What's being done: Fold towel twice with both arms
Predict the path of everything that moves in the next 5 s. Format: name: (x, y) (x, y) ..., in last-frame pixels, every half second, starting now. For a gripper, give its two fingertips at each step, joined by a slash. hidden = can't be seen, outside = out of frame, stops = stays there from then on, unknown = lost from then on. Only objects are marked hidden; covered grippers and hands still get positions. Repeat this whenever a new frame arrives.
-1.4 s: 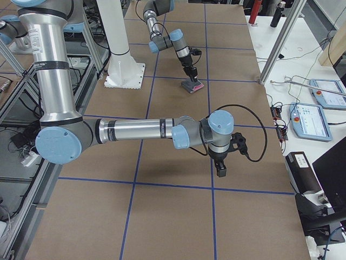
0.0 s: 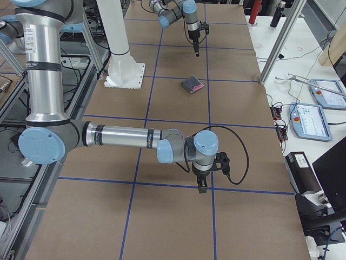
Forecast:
robot's left gripper: (198, 49)/(198, 56) (200, 23)/(197, 30) (199, 3)/(197, 9) outside/(192, 4) outside outside stops
robot's right gripper: (198, 171)/(201, 189) (194, 174)/(197, 192) (194, 174)/(196, 193) (195, 174)/(197, 193) (195, 174)/(197, 193) (195, 174)/(197, 193) (195, 174)/(197, 193) (194, 174)/(196, 193) stops

